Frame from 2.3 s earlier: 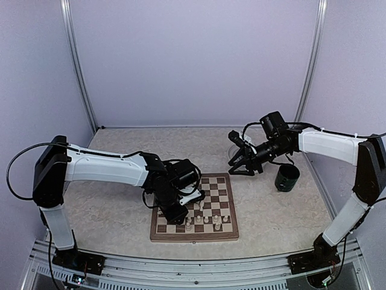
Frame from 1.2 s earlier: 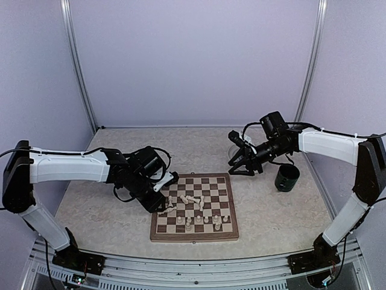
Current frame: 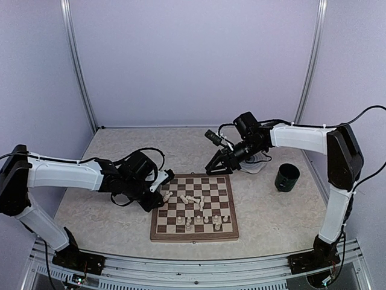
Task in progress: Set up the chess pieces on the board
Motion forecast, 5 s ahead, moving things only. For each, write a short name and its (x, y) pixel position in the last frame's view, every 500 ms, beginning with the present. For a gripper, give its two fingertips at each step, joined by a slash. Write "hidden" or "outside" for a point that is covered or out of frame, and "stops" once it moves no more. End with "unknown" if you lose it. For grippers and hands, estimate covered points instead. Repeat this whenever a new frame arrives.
white bishop: (167, 197) (175, 190) (178, 192) (179, 192) (179, 192) (179, 192) (179, 192) (179, 192) (181, 186) hidden hidden
white pawn: (169, 195) (179, 192) (183, 192) (183, 192) (183, 192) (183, 191) (182, 190) (183, 182) (188, 182) (177, 196) (165, 212)
robot's left gripper: (161, 202)/(163, 204) (170, 195)/(171, 196) (173, 198)/(175, 199) (174, 196)/(176, 198) (174, 196)/(176, 197) (174, 196)/(176, 197) (174, 196)/(175, 197) (174, 196)/(176, 198) (173, 194)/(177, 196) (166, 184)/(171, 186) (133, 153)/(141, 154)
robot's right gripper: (207, 174)/(207, 170) (189, 182)/(189, 181) (185, 181)/(185, 180) (182, 183)/(182, 183) (181, 185)/(181, 184) (181, 186)/(182, 185) (182, 186)/(182, 186) (185, 180)/(185, 179) (190, 180)/(190, 178) (178, 194)/(178, 192) (165, 209)/(164, 207)

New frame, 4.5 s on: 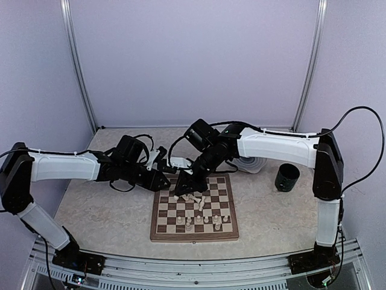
white pawn: (176, 197) (165, 213) hidden hidden hidden hidden (169, 217) stops
robot's left gripper: (164, 183)/(170, 185) (132, 152)/(140, 152) (123, 146)/(132, 146) (123, 146)/(132, 146) (124, 146)/(132, 146) (133, 153)/(141, 154) (162, 208)/(162, 208) (165, 215)/(165, 215) (168, 215)/(168, 215) (170, 216)/(170, 216) (158, 178)/(167, 182)
robot's right gripper: (177, 194)/(177, 192) (165, 211)/(164, 209) (168, 221)/(167, 218) (169, 221)/(168, 218) (170, 224)/(167, 216) (163, 215)/(160, 205) (216, 157)/(216, 149) (245, 148)/(246, 140) (244, 148)/(246, 140) (244, 149)/(245, 141) (243, 143)/(245, 135)

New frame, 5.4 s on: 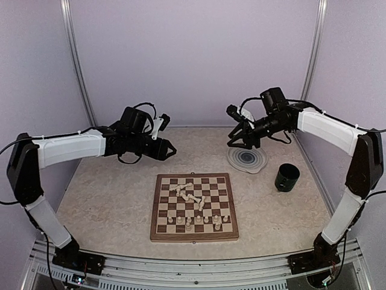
white bishop: (186, 186) (186, 186) (185, 182) (183, 179) (184, 179) (186, 180) (186, 180) (187, 180) (189, 181) (187, 182) (186, 182)
robot's left gripper: (167, 149)/(176, 152) (173, 181)/(183, 186) (172, 187)/(179, 191) (173, 186)/(178, 189) (173, 186)/(180, 190) (172, 182)/(177, 183) (177, 188)/(180, 190) (177, 188)/(179, 189) stops
robot's right gripper: (229, 144)/(230, 137) (224, 155)/(225, 148) (215, 164)/(216, 157) (200, 177)/(201, 170) (198, 178)/(199, 170) (199, 180)/(199, 172) (199, 180)/(199, 172) (196, 178)/(196, 170) (195, 182)/(194, 174) (192, 184)/(191, 176) (190, 184)/(188, 177)

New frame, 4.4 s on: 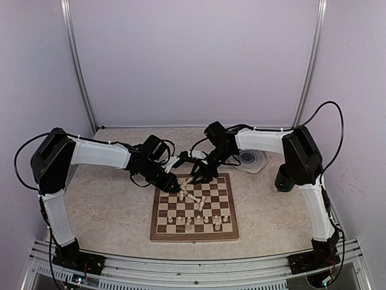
white bishop: (187, 182) (185, 182) (188, 183) (188, 184) (198, 179) (201, 166) (200, 167) (201, 167) (202, 171) (205, 154) (210, 153)
robot's left gripper: (177, 190)/(179, 190) (176, 190)/(177, 190) (175, 189)/(176, 190) (175, 188)/(177, 189) (176, 189)/(177, 189) (178, 165)/(185, 167) (192, 165)/(198, 165) (197, 168)/(200, 168) (199, 171)/(200, 171) (200, 151)/(200, 152) (208, 155)/(208, 155)
robot's right gripper: (193, 184)/(192, 176) (190, 185)/(188, 177) (191, 186)/(190, 180) (192, 187)/(191, 183) (203, 183)/(203, 179) (205, 169)/(205, 165) (203, 170)/(203, 166) (203, 170)/(203, 166) (208, 169)/(207, 157) (219, 154)/(217, 147) (209, 151)/(207, 147)

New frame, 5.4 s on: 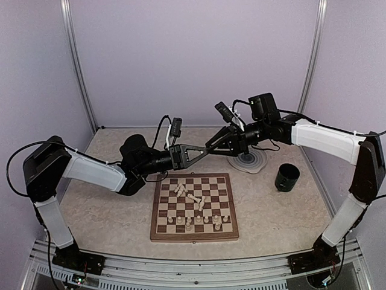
white bishop: (210, 149) (210, 149) (209, 149) (208, 149) (204, 158) (197, 196) (200, 221) (189, 225) (179, 228) stops
robot's left gripper: (207, 151)/(207, 151) (206, 151)/(206, 151) (205, 151)/(206, 150) (178, 131)/(185, 130) (130, 94)/(147, 88) (114, 108)/(133, 102) (114, 111)/(129, 107) (112, 105)/(127, 101) (114, 106)/(129, 102) stops
robot's right gripper: (209, 151)/(207, 147) (210, 150)/(208, 145) (210, 148)/(210, 146) (217, 150)/(217, 147) (207, 159)/(207, 155) (197, 204)/(195, 200) (203, 221)/(201, 218) (190, 215)/(188, 212) (180, 227)/(178, 223) (181, 228)/(179, 224) (182, 234)/(178, 226)

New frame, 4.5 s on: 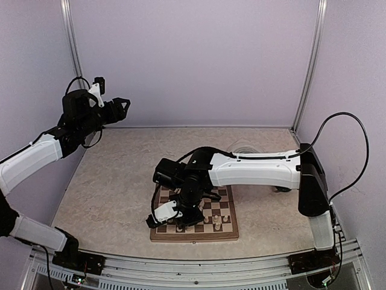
tall white chess piece: (188, 225) hidden hidden hidden (193, 227) (205, 224) (206, 225) stops
robot's right gripper: (181, 228)/(179, 224) (182, 234)/(178, 226) (186, 234)/(181, 224) (190, 229)/(186, 221) (192, 227)/(191, 224) (206, 223)/(205, 220) (208, 224)/(206, 221) (210, 227)/(208, 222) (206, 225)/(202, 216) (184, 223)/(180, 213) (181, 232)/(177, 225)

